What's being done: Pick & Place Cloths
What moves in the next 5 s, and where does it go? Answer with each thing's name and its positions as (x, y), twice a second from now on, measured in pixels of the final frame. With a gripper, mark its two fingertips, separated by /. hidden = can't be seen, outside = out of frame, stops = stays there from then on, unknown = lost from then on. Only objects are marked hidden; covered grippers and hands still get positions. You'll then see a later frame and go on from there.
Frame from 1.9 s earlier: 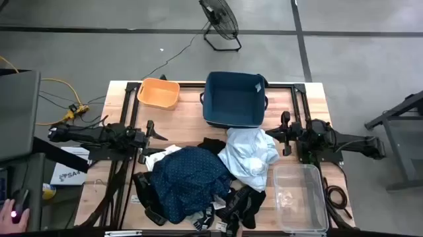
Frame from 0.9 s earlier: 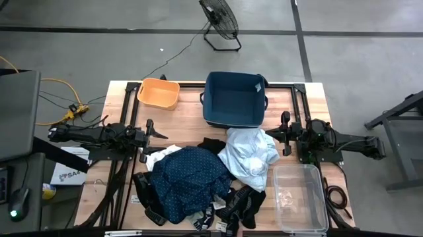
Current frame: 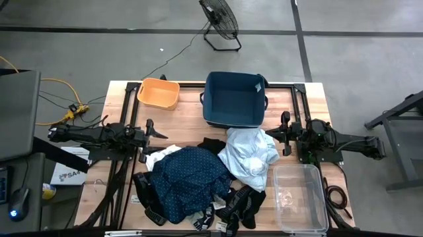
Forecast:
robot's left gripper: (168, 139)/(166, 148) (168, 138)/(166, 147) (173, 140)/(171, 149) (182, 146)/(180, 155) (186, 154)/(184, 163) (187, 155)/(183, 166) (187, 160)/(182, 175) (189, 163)/(185, 174) (189, 167)/(189, 168) (195, 160)/(190, 175) (192, 167)/(190, 172)

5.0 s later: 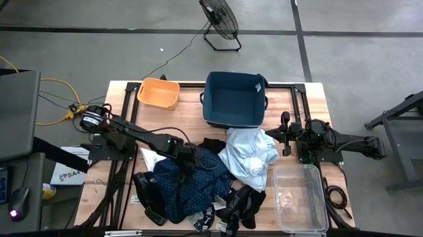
navy dotted cloth: (190, 182) (190, 181) (195, 164) (203, 134) (211, 104) (219, 74) (225, 68) (231, 77) (233, 89) (231, 102) (231, 105)
robot's left gripper: (192, 167)/(190, 172) (190, 161)/(190, 161) (200, 122)/(200, 122) (201, 74)/(201, 74) (205, 31)/(205, 31) (217, 9)/(217, 9) (225, 2)/(225, 2) (233, 18)/(233, 18) (234, 53)/(234, 53) (222, 93)/(222, 93) (226, 95)/(226, 95)

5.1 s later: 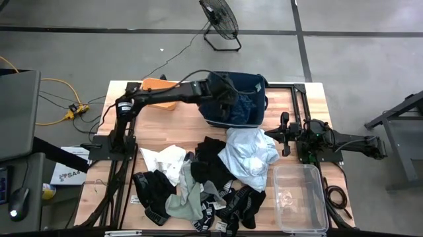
robot's left gripper: (229, 94)/(229, 94) (239, 88)/(239, 88) (229, 87)/(231, 92) (226, 85)/(232, 97) (212, 110)/(214, 123) (201, 128)/(202, 140) (173, 137)/(177, 148) (175, 137)/(177, 148) (175, 137)/(175, 149) (172, 134)/(172, 147) (170, 129)/(171, 142)

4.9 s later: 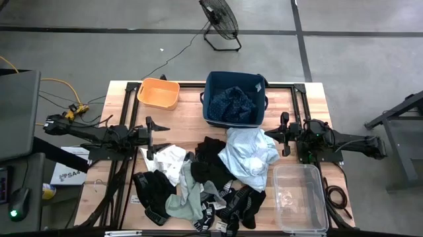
robot's left gripper: (170, 130)/(171, 144) (169, 128)/(171, 142) (170, 130)/(171, 143) (167, 121)/(170, 134) stops
robot's right gripper: (264, 133)/(264, 133) (264, 133)/(264, 133) (264, 133)/(264, 133) (264, 133)/(264, 133) (265, 129)/(265, 129) (266, 123)/(266, 123) (258, 122)/(258, 122) (251, 135)/(251, 135) (251, 153)/(251, 153) (250, 162)/(250, 162) (249, 164)/(250, 160)

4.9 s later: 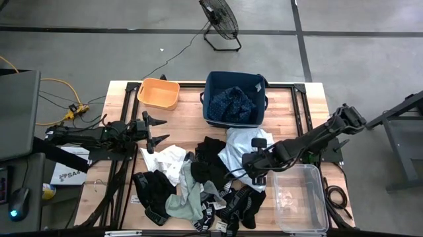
light blue cloth: (249, 157) (249, 157) (249, 157) (249, 156) (249, 157) (248, 155) (237, 139) (227, 124) (250, 84) (254, 74) (243, 88)
robot's right gripper: (249, 164)/(249, 162) (253, 161)/(255, 146) (250, 161)/(252, 146) (248, 162)/(250, 148) (250, 157)/(252, 151) (248, 156)/(249, 155) (238, 143)/(238, 141) (231, 124)/(232, 123) (252, 88)/(254, 87) (250, 76)/(251, 75) (234, 95)/(234, 93)

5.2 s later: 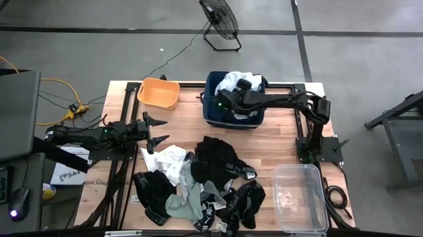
robot's right gripper: (233, 95)/(234, 94) (232, 101)/(234, 100) (229, 104)/(232, 102) (220, 100)/(229, 95) (232, 93)/(241, 89) (242, 101)/(242, 101) (238, 101)/(238, 101) (233, 108)/(240, 103) (239, 146)/(242, 136) (246, 177)/(246, 166) (244, 181)/(244, 171)

